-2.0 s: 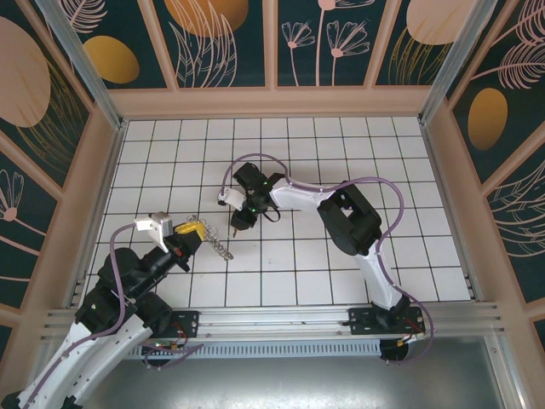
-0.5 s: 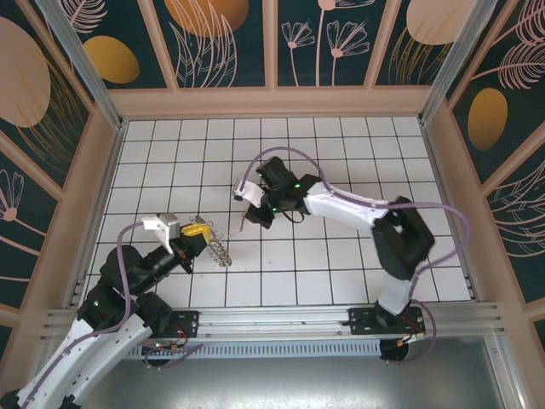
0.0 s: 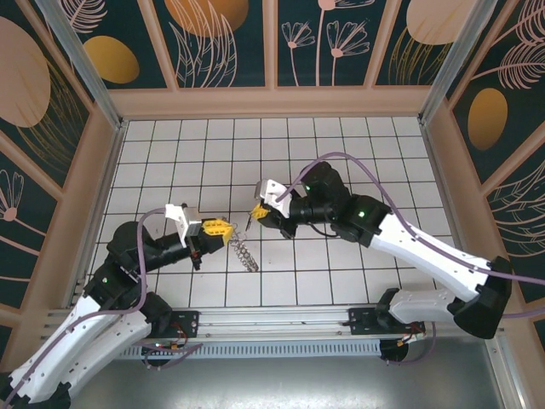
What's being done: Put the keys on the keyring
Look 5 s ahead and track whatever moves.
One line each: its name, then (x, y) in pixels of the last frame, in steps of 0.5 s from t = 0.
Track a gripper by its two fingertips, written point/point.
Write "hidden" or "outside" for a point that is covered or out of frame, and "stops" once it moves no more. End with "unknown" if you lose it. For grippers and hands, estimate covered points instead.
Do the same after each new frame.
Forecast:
key with black head: (249, 222) (251, 233) stops
robot's right gripper: (254, 215)/(254, 215) (252, 230)/(252, 230) (251, 233)/(251, 233) (250, 234)/(250, 234) (250, 233)/(250, 233) (249, 232)/(249, 232) (248, 232)/(248, 232) (247, 229)/(247, 229) (250, 231)/(250, 231) stops

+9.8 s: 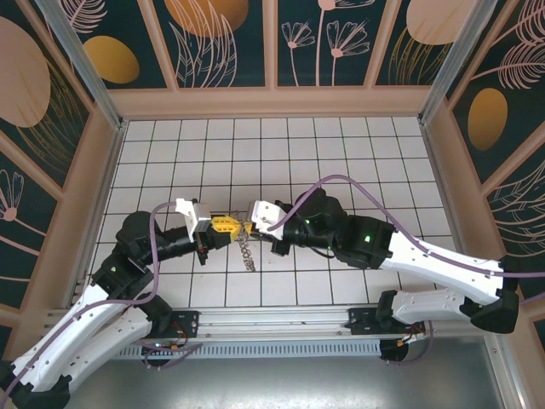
robot's right gripper: (248, 225)/(248, 225) (249, 226)/(249, 226) (249, 229)/(249, 227) (260, 227)/(264, 216) (252, 231)/(254, 219) (250, 232)/(251, 221) (246, 232)/(247, 222) (247, 228)/(247, 228) (248, 222)/(248, 222) (248, 224)/(248, 224) (248, 225)/(249, 217)

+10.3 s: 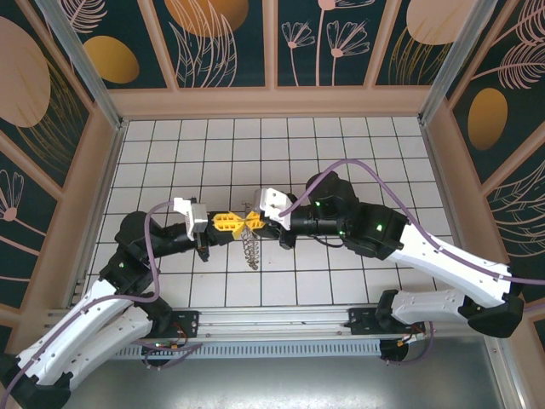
robot's right gripper: (248, 223)/(248, 221) (249, 219)/(249, 219) (251, 221)/(251, 221) (251, 223)/(251, 222) (252, 217)/(252, 217) (254, 219)/(254, 219) (257, 220)/(258, 216) (255, 220)/(255, 219) (263, 223)/(266, 212) (261, 218)/(264, 204) (254, 219)/(257, 205)

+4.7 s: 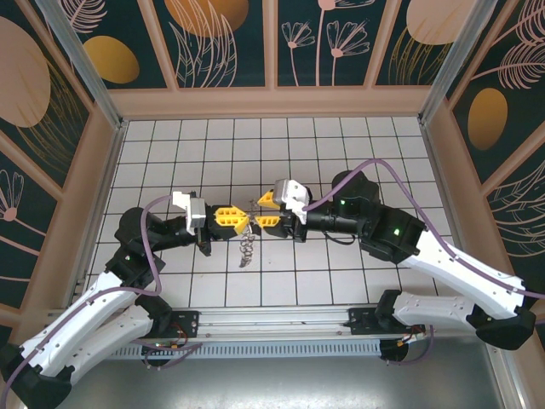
robot's right gripper: (257, 219)/(259, 205) (254, 218)/(257, 205) (250, 222)/(253, 207) (246, 221)/(248, 207) (248, 218)/(250, 208) (252, 217)/(254, 208) (253, 220)/(255, 210) (250, 223)/(252, 215) (253, 217)/(253, 217) stops

